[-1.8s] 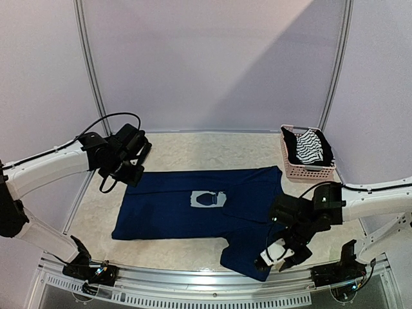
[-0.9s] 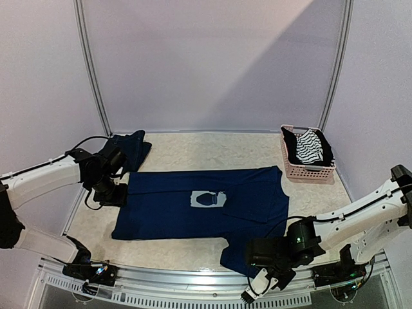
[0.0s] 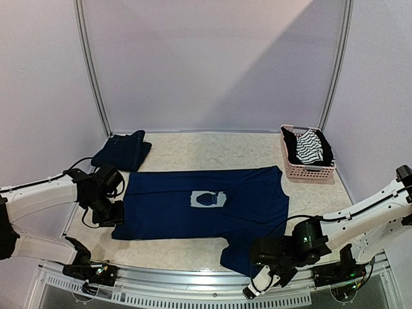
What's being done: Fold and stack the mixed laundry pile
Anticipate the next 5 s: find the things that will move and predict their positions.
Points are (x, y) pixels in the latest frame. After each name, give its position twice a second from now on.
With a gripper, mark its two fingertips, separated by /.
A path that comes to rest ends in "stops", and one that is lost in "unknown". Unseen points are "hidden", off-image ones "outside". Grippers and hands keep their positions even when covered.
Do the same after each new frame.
navy blue T-shirt: (209, 210) (209, 210) (209, 210) (209, 210) (209, 209) (207, 207) (207, 202) (207, 197) (207, 194) stops
robot's left gripper: (115, 225)/(125, 224) (115, 228)/(124, 226) (112, 233)/(122, 231) (111, 238)/(119, 237) (116, 236)/(116, 236) (116, 224)/(117, 224) (114, 214)/(115, 214) (119, 204)/(120, 204) (123, 198)/(123, 198) (126, 192)/(127, 192) (126, 190)/(127, 190)
robot's right gripper: (266, 280)/(260, 274) (265, 281)/(263, 278) (263, 271)/(263, 271) (263, 270)/(262, 270) (263, 260)/(263, 260) (272, 228)/(272, 228) (284, 210)/(284, 209) (286, 182)/(286, 182) (284, 160)/(284, 160) (281, 153)/(281, 153) (276, 151)/(276, 150)

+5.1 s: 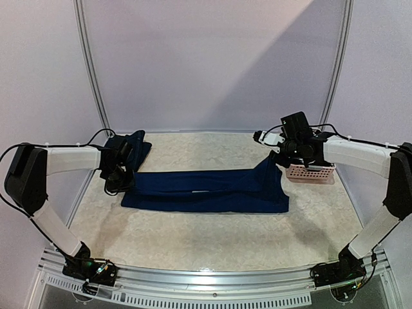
navy blue T-shirt: (207, 191) (207, 189) (207, 189) (207, 189) (207, 189) (207, 189) (207, 189) (207, 194) (207, 202) (209, 209) (209, 209)
robot's left gripper: (127, 190)/(127, 190) (127, 189)/(127, 189) (126, 189)/(126, 189) (125, 188)/(126, 188) (122, 192)/(126, 190) (121, 179)/(129, 175) (123, 196)/(133, 193) (123, 204)/(127, 203) (120, 217)/(121, 217) (119, 223)/(126, 221) (142, 196)/(149, 195)
robot's right gripper: (274, 150)/(275, 150) (274, 149)/(274, 148) (272, 146)/(272, 145) (271, 148)/(271, 148) (268, 148)/(269, 146) (268, 153)/(273, 145) (277, 195)/(282, 185) (279, 206)/(283, 198) (289, 211)/(290, 210) (301, 214)/(302, 202) (272, 198)/(274, 191)

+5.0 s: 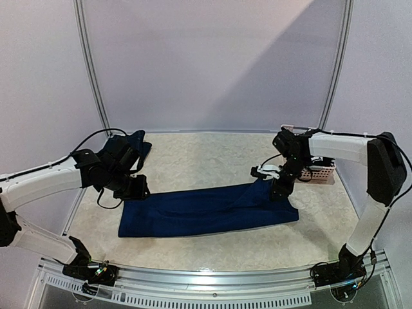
navy blue T-shirt: (209, 209) (209, 209) (209, 209) (209, 209) (209, 209) (209, 209) (209, 209) (209, 209) (209, 208) (199, 201) (188, 192)
robot's left gripper: (142, 195)/(150, 195) (140, 201)/(147, 200) (138, 204)/(145, 203) (136, 207)/(143, 207) (141, 218)/(148, 220) (158, 222)/(162, 229) (153, 230)/(156, 236) (154, 217)/(157, 223) (155, 206)/(160, 211) (149, 203)/(155, 207) (157, 216)/(163, 221)
robot's right gripper: (271, 200)/(273, 193) (261, 207)/(263, 201) (257, 196)/(257, 195) (232, 183)/(234, 176) (255, 194)/(258, 184) (281, 225)/(281, 212) (291, 225)/(290, 222) (290, 211)/(289, 192) (265, 203)/(268, 192) (243, 180)/(244, 172) (235, 163)/(238, 149)

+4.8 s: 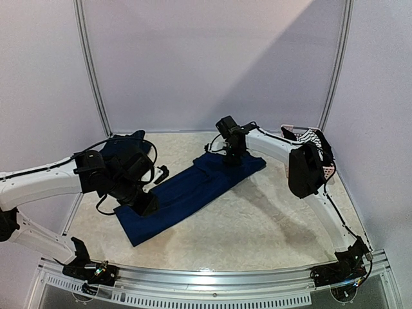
navy blue T-shirt: (188, 192) (188, 191) (188, 191) (188, 191) (190, 193) (201, 198) (217, 203) (229, 205) (229, 205) (229, 205) (229, 201)
robot's left gripper: (152, 206)/(159, 210) (159, 230)/(164, 234) (158, 233)/(160, 235) (152, 225)/(158, 231) (156, 235)/(156, 235) (194, 246)/(194, 246) (250, 249)/(251, 250) (252, 235)/(255, 243) (205, 253)/(203, 262) (206, 267)/(201, 274) (207, 269)/(203, 275)
robot's right gripper: (230, 161)/(232, 149) (246, 150)/(253, 135) (250, 180)/(258, 167) (249, 184)/(256, 172) (258, 178)/(266, 169) (254, 166)/(261, 158) (248, 152)/(255, 143) (272, 154)/(279, 144) (278, 239)/(273, 221) (269, 269)/(259, 254) (266, 272)/(257, 261)

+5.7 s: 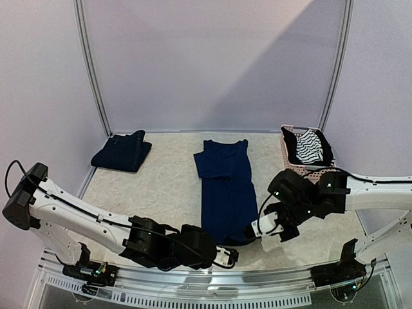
navy blue T-shirt: (227, 192) (228, 185) (228, 181) (227, 179) (227, 179) (227, 179) (227, 179) (228, 182) (231, 191) (230, 180) (228, 180)
robot's left gripper: (209, 239)/(209, 239) (206, 195)/(206, 195) (206, 180)/(206, 180) (201, 172)/(203, 175) (200, 177)/(205, 187) (213, 212)/(214, 223) (212, 213)/(212, 218) (212, 203)/(213, 204) (208, 193)/(209, 194) (208, 148)/(208, 148) (179, 152)/(191, 157)
robot's right gripper: (262, 234)/(262, 233) (261, 193)/(261, 192) (253, 172)/(254, 171) (249, 173)/(251, 168) (263, 182)/(266, 170) (254, 212)/(252, 199) (252, 213)/(252, 209) (259, 205)/(259, 203) (262, 186)/(262, 185) (252, 148)/(253, 146) (253, 160)/(260, 156)

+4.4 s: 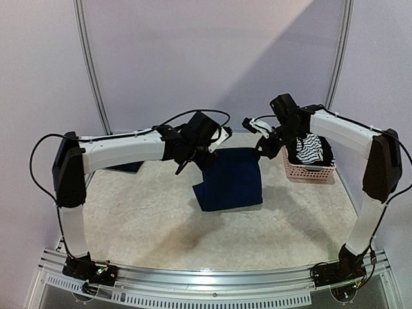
navy blue T-shirt: (230, 180) (228, 180) (228, 179) (229, 179) (229, 178) (212, 176) (188, 173) (162, 162) (136, 150) (121, 141) (115, 146)
robot's left gripper: (208, 153)/(208, 154) (182, 151)/(192, 157) (180, 183)/(192, 181) (192, 189)/(205, 182) (209, 181)/(217, 174) (213, 173)/(214, 172) (176, 164)/(177, 164) (148, 139)/(150, 140) (125, 134)/(127, 134) (110, 122)/(112, 123) (108, 138)/(114, 140)
robot's right gripper: (255, 154)/(255, 153) (252, 160)/(259, 155) (244, 169)/(249, 166) (244, 181)/(249, 178) (243, 180)/(249, 178) (252, 173)/(258, 172) (275, 162)/(280, 156) (275, 167)/(279, 160) (273, 171)/(278, 165) (272, 174)/(277, 168) (272, 176)/(276, 170)

